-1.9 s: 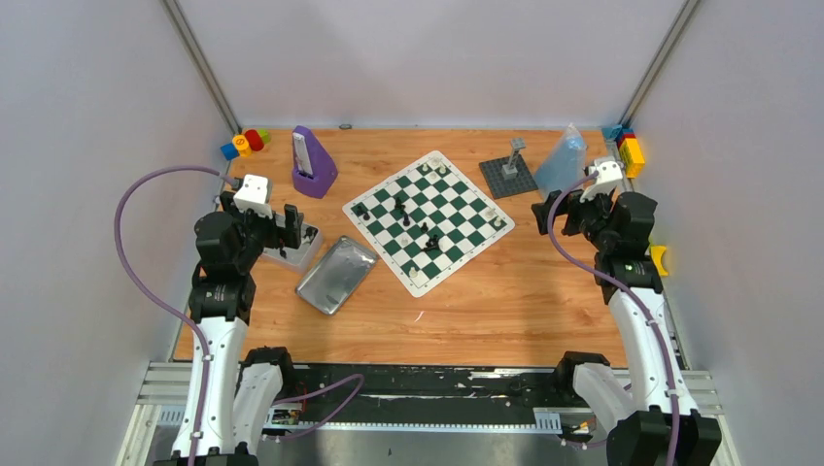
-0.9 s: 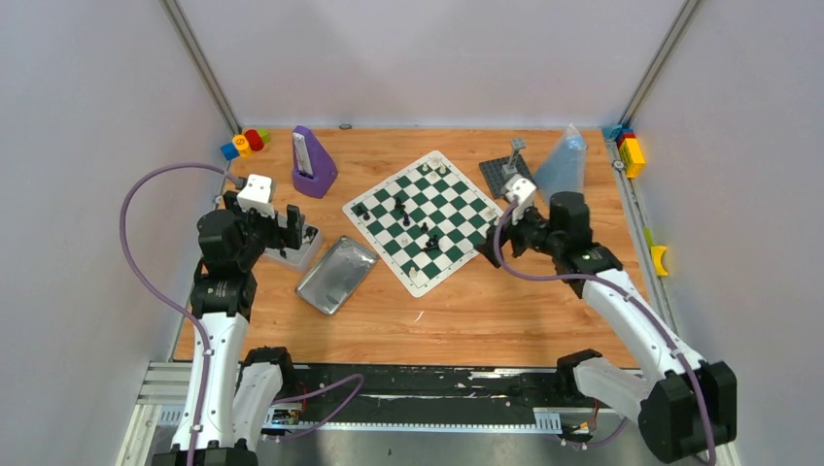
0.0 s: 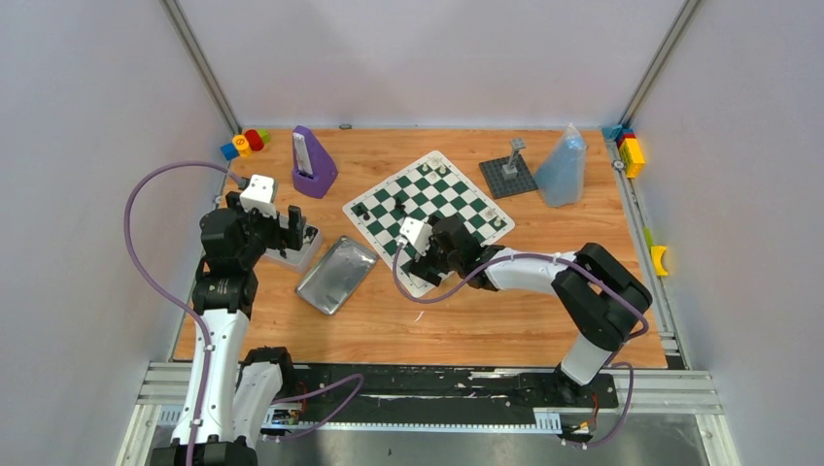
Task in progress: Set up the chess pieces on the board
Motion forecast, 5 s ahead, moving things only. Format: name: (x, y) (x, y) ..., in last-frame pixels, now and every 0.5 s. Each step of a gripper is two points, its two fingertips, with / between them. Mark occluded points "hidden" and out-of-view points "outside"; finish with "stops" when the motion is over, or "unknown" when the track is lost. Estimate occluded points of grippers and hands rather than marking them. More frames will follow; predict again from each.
green and white chessboard: (429, 224) (429, 227) (435, 243) stops
silver tin lid: (336, 274) (336, 274) (340, 283) (340, 284) (340, 284) (339, 285) (329, 293) (308, 307) (300, 311) (295, 314) (292, 315)
black chess piece: (406, 219) (407, 221) (416, 243) (420, 247) stops
black chess pawn: (398, 202) (398, 203) (403, 226) (405, 231) stops
black chess pawn: (400, 207) (400, 210) (408, 230) (410, 235) stops
robot's left gripper: (267, 208)/(304, 217) (267, 208)/(304, 217) (267, 208)/(304, 218) (290, 233)/(319, 257) (328, 260)/(342, 292) (320, 275)/(328, 305) (301, 285)/(304, 318) (272, 297)/(272, 330) (247, 291)/(249, 325) (248, 257)/(260, 292) (270, 241)/(292, 272)
robot's right gripper: (424, 268)/(439, 237) (425, 274)/(439, 242) (448, 295)/(459, 261) (466, 314)/(473, 278) (468, 302)/(479, 265) (471, 296)/(484, 260) (474, 295)/(487, 259) (472, 293)/(485, 257) (463, 297)/(476, 263) (461, 311)/(473, 279) (460, 310)/(472, 278)

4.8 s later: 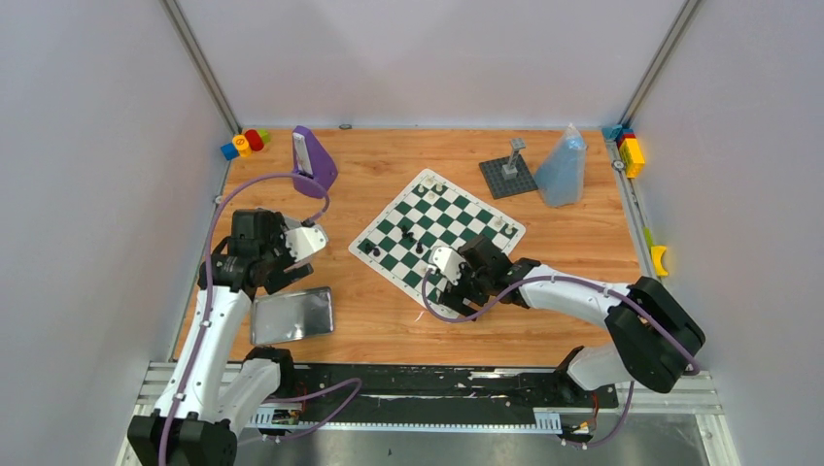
green and white chessboard: (436, 247) (439, 250) (442, 254) (450, 266) (452, 268) (452, 268) (452, 268) (450, 270) (445, 274) (439, 279) (439, 279)
black chess piece: (420, 247) (423, 252) (426, 256) (438, 272) (440, 274) (440, 274) (440, 274) (436, 278) (433, 286) (430, 293) (430, 293)
black chess piece: hidden hidden (445, 259) (459, 271) (461, 273) (461, 273) (461, 273) (457, 276) (453, 281) stops
black chess pawn: (406, 232) (407, 237) (409, 242) (419, 258) (421, 261) (421, 261) (421, 261) (418, 267) hidden hidden (404, 284)
black chess pawn: (411, 236) (413, 241) (415, 246) (425, 261) (427, 264) (427, 264) (427, 264) (424, 269) (418, 277) (412, 284) (412, 284)
robot's left gripper: (260, 240)/(280, 273) (276, 241)/(298, 271) (289, 239)/(310, 269) (297, 239)/(317, 268) (331, 245)/(348, 274) (358, 256)/(370, 286) (365, 259)/(377, 289) (363, 263)/(373, 294) (363, 280)/(369, 314) (372, 293)/(372, 328) (367, 281)/(371, 319)
robot's right gripper: (458, 309)/(470, 278) (465, 314)/(476, 282) (475, 320)/(483, 286) (502, 330)/(506, 295) (501, 327)/(507, 292) (500, 311)/(512, 278) (499, 309)/(512, 276) (498, 299)/(513, 267) (495, 293)/(512, 264) (493, 292)/(511, 265) (474, 275)/(489, 250)

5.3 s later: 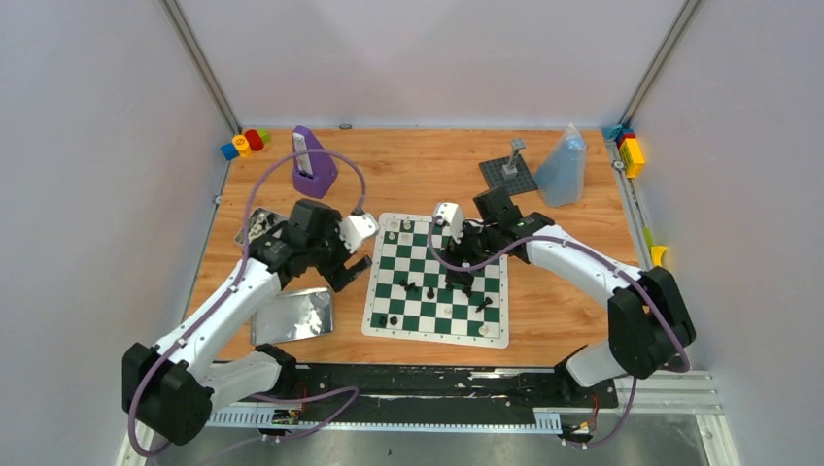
robot's left gripper: (337, 247)/(356, 277) (311, 232)/(339, 255) (311, 232)/(339, 254) (310, 230)/(338, 252) stops
robot's right gripper: (447, 280)/(456, 255) (428, 297)/(433, 277) (429, 292)/(430, 287) (434, 298)/(434, 294) (445, 326)/(445, 322) (441, 322)/(441, 318) (445, 327)/(445, 322) (446, 324)/(447, 319) (437, 319)/(437, 315) (427, 327)/(427, 323) (427, 326)/(427, 321)

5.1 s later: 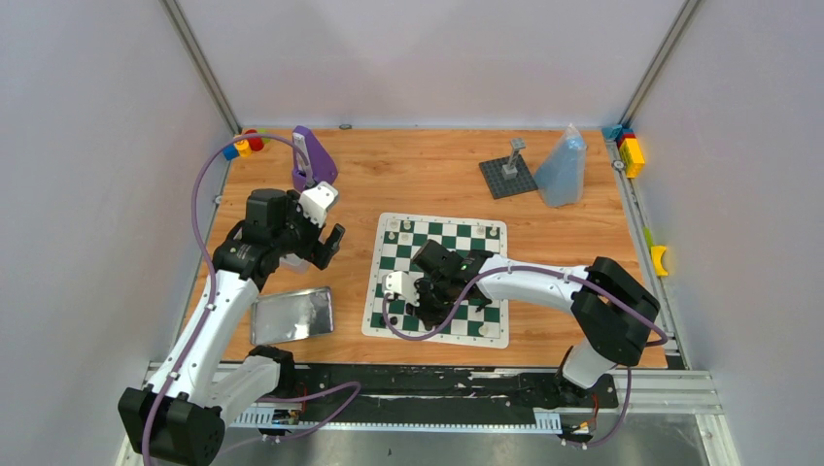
robot's right gripper: (426, 325)/(426, 321) (424, 324)/(424, 316) (430, 298)/(435, 275) (439, 285)/(449, 268) (444, 286)/(450, 275) (447, 284)/(449, 281) (443, 284)/(444, 281) (422, 312)/(422, 308) (412, 325)/(412, 321) stops

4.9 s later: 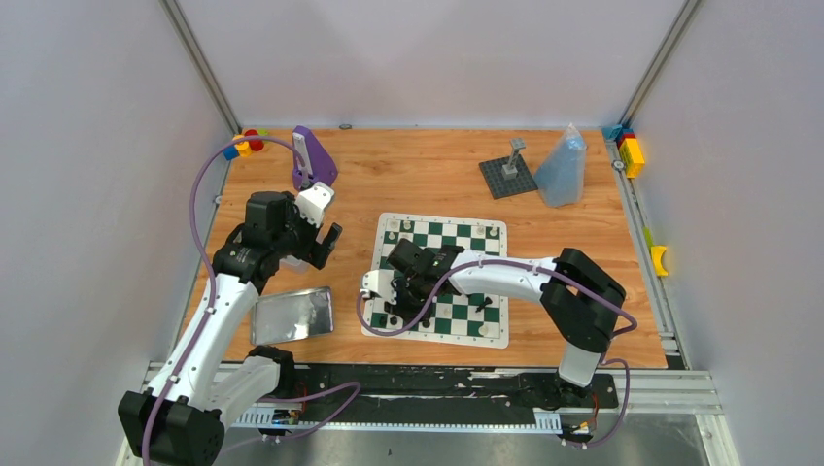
black chess pawn: hidden hidden (404, 284) hidden hidden hidden hidden hidden hidden hidden (397, 306)
robot's right gripper: (409, 323)/(409, 320) (410, 318)/(412, 296) (420, 275)/(426, 260) (404, 287)/(409, 276) (404, 291)/(407, 282) (404, 291)/(406, 286) (398, 299)/(399, 297) (396, 304)/(397, 302) (394, 303)/(398, 288) (406, 276)/(412, 262) (404, 282)/(409, 269)

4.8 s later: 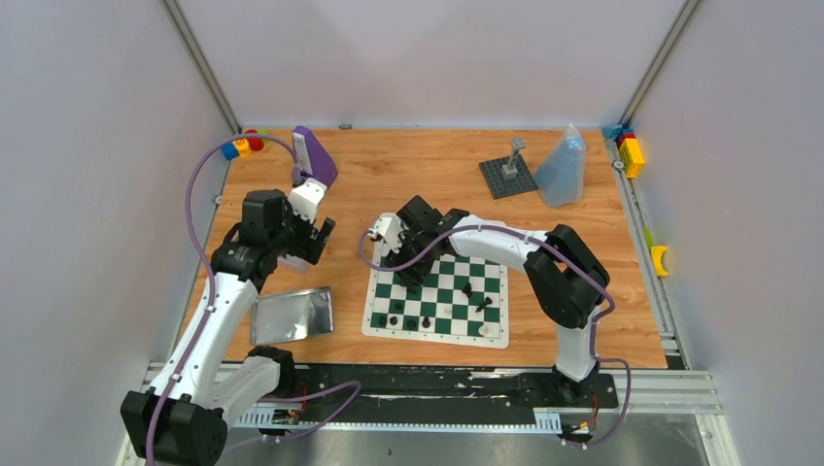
black chess pawn: (412, 284) (412, 284) hidden hidden hidden hidden (382, 308) stops
robot's left gripper: (290, 223)/(323, 241) (290, 223)/(323, 241) (290, 224)/(323, 242) (286, 224)/(319, 241) (270, 227)/(305, 239) (271, 227)/(306, 239) (271, 227)/(307, 239) (273, 227)/(308, 240) (279, 227)/(313, 240) stops
robot's right gripper: (406, 284)/(412, 270) (401, 282)/(405, 270) (401, 283)/(403, 277) (397, 285)/(398, 283) (380, 301)/(381, 299) (381, 304)/(381, 302) (380, 311)/(383, 295) (401, 270)/(408, 253) (462, 279)/(471, 267) (463, 281)/(470, 272) (465, 285)/(470, 279)

